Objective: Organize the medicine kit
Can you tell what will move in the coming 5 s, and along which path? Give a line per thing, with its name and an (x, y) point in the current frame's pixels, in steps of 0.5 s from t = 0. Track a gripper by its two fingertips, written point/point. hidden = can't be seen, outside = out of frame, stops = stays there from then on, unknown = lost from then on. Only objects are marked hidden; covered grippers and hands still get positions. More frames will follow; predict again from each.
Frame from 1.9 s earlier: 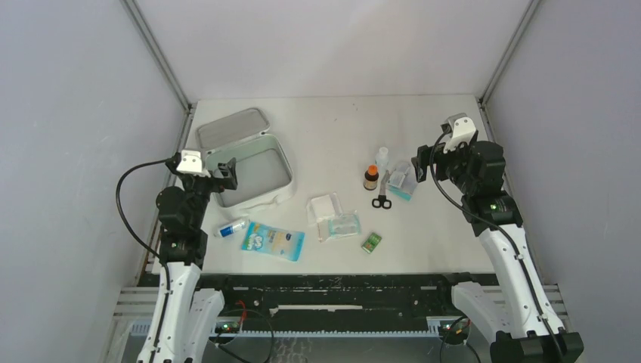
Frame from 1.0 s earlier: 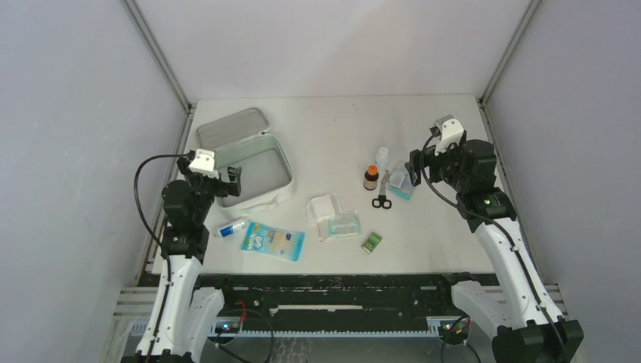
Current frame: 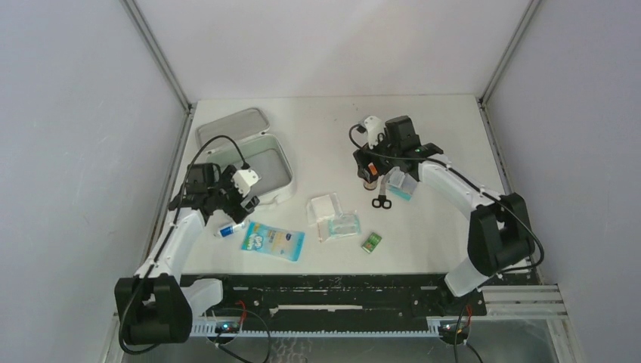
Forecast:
white medicine case with hinged lid: (246, 160) (246, 160) (255, 162) (272, 161) stops
brown bottle with orange cap: (371, 178) (370, 178) (368, 183) (356, 185) (327, 181) (321, 183) (316, 182) (302, 168) (298, 172) (300, 180) (303, 184)
robot's left gripper: (238, 189)/(253, 209) (252, 196)/(258, 210) (270, 203)/(270, 205) (275, 199)/(275, 214) (298, 173)/(303, 199) (321, 179)/(323, 199) (323, 184)/(324, 194) (302, 169)/(308, 175) (296, 175)/(304, 175) (299, 191)/(307, 188) (300, 191)/(312, 185)
robot's right gripper: (358, 175)/(374, 160) (364, 177)/(371, 170) (365, 178)/(369, 174) (357, 179)/(360, 174) (330, 176)/(331, 170) (322, 182)/(322, 176) (323, 184)/(323, 174) (350, 168)/(355, 149) (375, 177)/(385, 161) stops

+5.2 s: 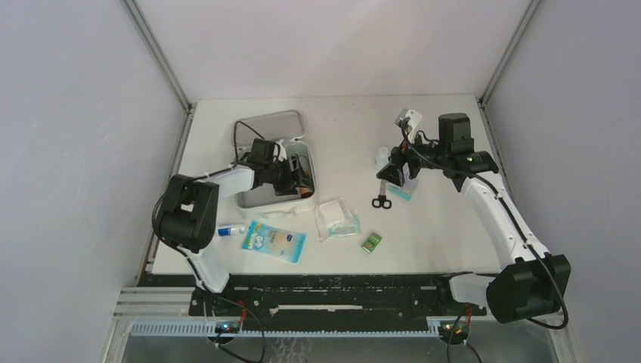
white bottle with teal label: (382, 158) (382, 158) (382, 158) (382, 158) (381, 159) (374, 165) (347, 178) (329, 187) (326, 185) (323, 184) (292, 170)
robot's left gripper: (298, 191)/(312, 186) (286, 176)/(307, 176) (270, 152)/(294, 163) (267, 150)/(291, 163) (266, 149)/(290, 163) (265, 151)/(289, 166) (300, 171)/(309, 198) (331, 185)/(331, 209) (334, 190)/(334, 204) (328, 184)/(330, 197) (288, 168)/(297, 172)
robot's right gripper: (377, 174)/(388, 159) (385, 157)/(405, 145) (378, 152)/(395, 142) (380, 160)/(389, 154) (380, 155)/(387, 151) (373, 156)/(378, 152) (346, 166)/(347, 160) (335, 187)/(334, 180) (336, 190)/(335, 182) (342, 192)/(343, 170) (364, 187)/(370, 167)

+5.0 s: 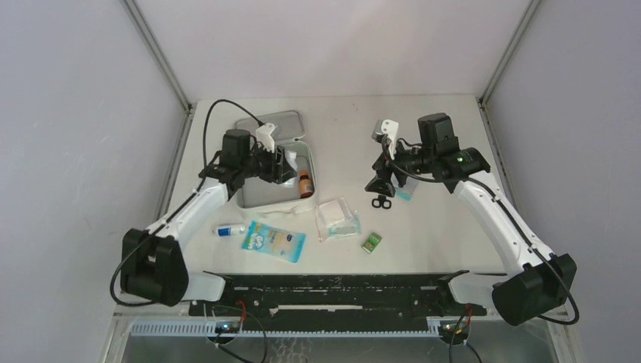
white bottle with teal label: (288, 168) (287, 184) (290, 187) stops
robot's left gripper: (286, 169)/(296, 172) (285, 188)/(294, 186) (288, 192)/(297, 190) (288, 194)/(298, 192) (285, 194)/(300, 190) (276, 186)/(296, 185) (254, 152)/(280, 158) (243, 153)/(269, 166) (235, 155)/(262, 171) stops
robot's right gripper: (365, 187)/(372, 168) (368, 187)/(375, 171) (367, 188)/(374, 173) (368, 188)/(375, 173) (368, 188)/(375, 173) (368, 188)/(375, 173) (372, 199)/(379, 178) (377, 238)/(376, 210) (376, 250)/(370, 224) (375, 251)/(369, 231) (379, 252)/(376, 241)

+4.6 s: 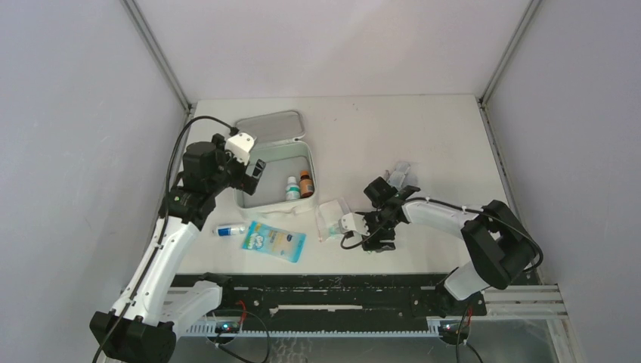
small green box: (372, 244) (370, 249) (362, 240) (344, 203) (339, 188) (339, 187) (339, 187) (319, 172) (299, 162) (291, 159) (293, 160)
robot's left gripper: (233, 155)/(260, 172) (233, 153)/(260, 170) (249, 154)/(273, 174) (291, 166)/(307, 182) (323, 183)/(333, 185) (333, 184)/(336, 184) (334, 184)/(335, 184) (315, 171)/(316, 170) (288, 157)/(290, 157) stops
robot's right gripper: (376, 251)/(371, 233) (379, 251)/(377, 243) (374, 248)/(372, 240) (351, 207)/(351, 200) (345, 192)/(347, 185) (345, 192)/(347, 186) (344, 196)/(349, 180) (352, 190)/(361, 169) (362, 187)/(372, 167) (367, 193)/(377, 174) (370, 194)/(380, 176)

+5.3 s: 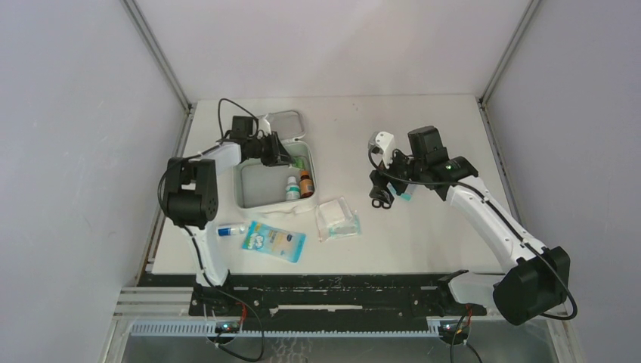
white medicine case with hinged lid: (274, 161) (274, 161) (274, 161) (274, 160) (274, 160) (274, 160) (274, 160) (274, 160) (276, 161) (290, 162) (302, 162)
brown bottle with orange cap: (306, 183) (306, 183) (306, 183) (306, 183) (306, 183) (306, 183) (306, 183) (306, 183) (307, 183) (317, 188) (327, 190)
white bottle with teal label: (292, 189) (292, 189) (292, 189) (292, 189) (292, 189) (292, 189) (292, 189) (292, 189) (293, 189) (303, 191) (312, 192)
small green box: (295, 162) (295, 163) (295, 164) (294, 164) (294, 164) (294, 164) (294, 164) (294, 164) (296, 165) (310, 168) (322, 170)
clear packet of white gauze: (333, 213) (333, 213) (333, 213) (333, 213) (333, 213) (333, 213) (333, 213) (333, 213) (333, 213) (341, 218) (348, 221)
robot's left gripper: (293, 162)/(294, 161) (292, 162)/(298, 159) (287, 162)/(299, 159) (274, 154)/(293, 154) (257, 146)/(280, 153) (228, 142)/(256, 154) (240, 165)/(261, 187) (260, 192)/(267, 215) (266, 208)/(267, 214) (276, 210)/(276, 212) (282, 202)/(283, 209)
robot's right gripper: (371, 194)/(381, 176) (371, 194)/(382, 177) (372, 195)/(382, 177) (372, 194)/(383, 176) (372, 193)/(385, 174) (383, 191)/(403, 167) (395, 193)/(417, 172) (398, 210)/(417, 189) (398, 214)/(416, 193) (394, 216)/(411, 195) (372, 216)/(386, 197)

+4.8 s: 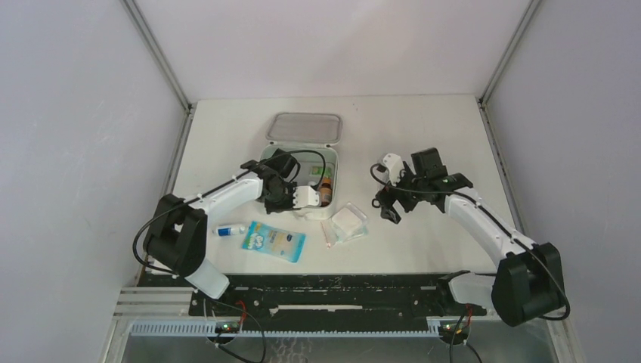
white roll with blue label: (229, 231) (229, 231) (229, 231) (229, 231) (229, 231) (231, 229) (251, 180) (291, 167) (300, 180) (303, 188) (301, 191)
robot's left gripper: (280, 206)/(280, 211) (276, 185)/(281, 204) (252, 186)/(261, 208) (225, 219)/(234, 240) (227, 224)/(231, 234) (228, 227)/(231, 232) (249, 179)/(253, 183) (291, 165)/(295, 165) (300, 177)/(305, 176) (300, 194)/(307, 193) (294, 198)/(309, 195)
robot's right gripper: (381, 215)/(396, 195) (355, 219)/(368, 205) (359, 203)/(372, 190) (363, 199)/(376, 185) (365, 200)/(377, 186) (367, 198)/(379, 185) (369, 197)/(381, 184) (378, 187)/(392, 172) stops

